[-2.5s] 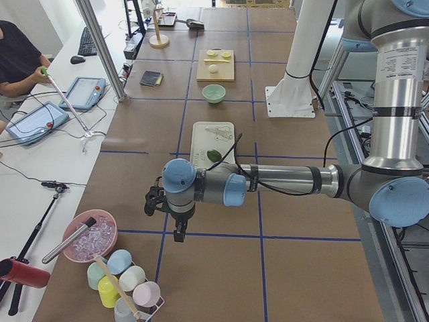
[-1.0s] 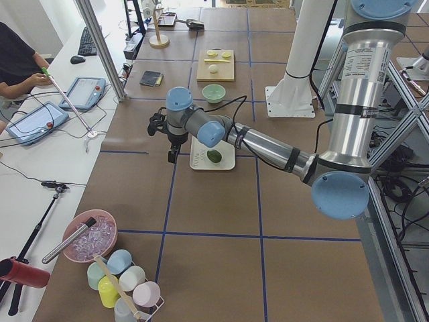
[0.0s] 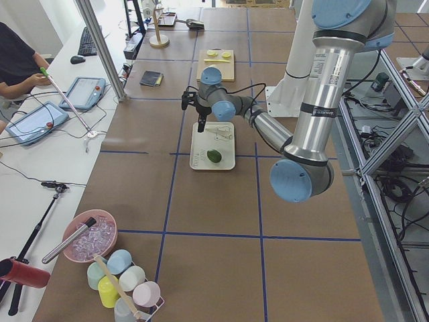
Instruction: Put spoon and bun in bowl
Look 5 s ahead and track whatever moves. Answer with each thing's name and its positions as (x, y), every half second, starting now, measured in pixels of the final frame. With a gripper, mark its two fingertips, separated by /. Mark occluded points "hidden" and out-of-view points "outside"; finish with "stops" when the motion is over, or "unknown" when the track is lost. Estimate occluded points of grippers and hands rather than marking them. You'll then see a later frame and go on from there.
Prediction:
white spoon: (218, 131) (218, 131) (218, 131) (218, 131) (218, 131) (218, 131) (218, 131) (217, 130) (211, 124) (201, 115) (202, 106)
robot's left gripper: (201, 131)/(203, 117) (207, 131)/(209, 117) (211, 132)/(212, 120) (213, 134)/(214, 124) (213, 134)/(214, 125) (214, 136)/(215, 127) (214, 135)/(215, 128) (214, 131)/(214, 129) (208, 129)/(209, 127) (195, 118)/(195, 116) (197, 100)/(196, 98)
robot's right gripper: (205, 3)/outside (206, 13)/(206, 9) (206, 24)/(206, 20) (207, 30)/(207, 26) (209, 34)/(208, 30) (209, 37)/(209, 32) (209, 41)/(209, 36) (210, 43)/(210, 37) (211, 49)/(210, 43) (213, 59)/(212, 52) (215, 67)/(214, 60)

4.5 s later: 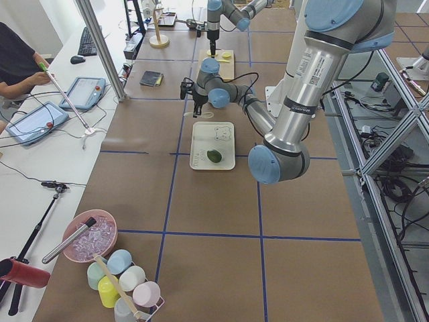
white spoon: (200, 115) (202, 105) (205, 95) (207, 88) (208, 86) (208, 90) (209, 93) stops
robot's left gripper: (195, 117)/(195, 114) (197, 99)/(197, 97) (203, 93)/(202, 91) (204, 90)/(203, 88) (206, 87)/(205, 85) (205, 89)/(204, 87) (205, 91)/(203, 86) (201, 93)/(196, 80) (189, 102)/(188, 89) (178, 120)/(180, 107) (166, 139)/(172, 126)
robot's right gripper: (213, 60)/(213, 53) (215, 68)/(214, 60) (214, 70)/(213, 63) (213, 69)/(213, 67) (210, 64)/(210, 63) (205, 59)/(205, 58) (203, 57)/(203, 57) (202, 57)/(202, 57) (203, 60)/(203, 59) (208, 72)/(208, 72) (211, 84)/(211, 83)

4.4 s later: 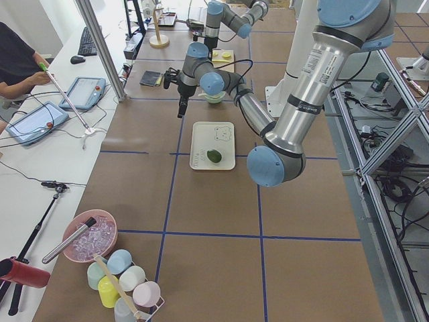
white bun: hidden hidden (211, 80) (213, 85) (215, 90) stops
robot's left gripper: (180, 117)/(182, 104) (168, 135)/(174, 123) (157, 156)/(166, 144) (159, 173)/(170, 159) (161, 192)/(172, 175) (174, 207)/(182, 186) (183, 224)/(189, 200) (188, 232)/(192, 208) (188, 233)/(192, 209) (188, 233)/(192, 209) (188, 236)/(193, 212)
robot's right gripper: (207, 69)/(207, 69) (211, 83)/(211, 82) (211, 86)/(211, 82) (212, 85)/(211, 78) (211, 83)/(211, 76) (202, 66)/(203, 62) (193, 45)/(194, 41) (193, 31)/(193, 25) (200, 15)/(198, 10) (205, 6)/(203, 1) (209, 4)/outside

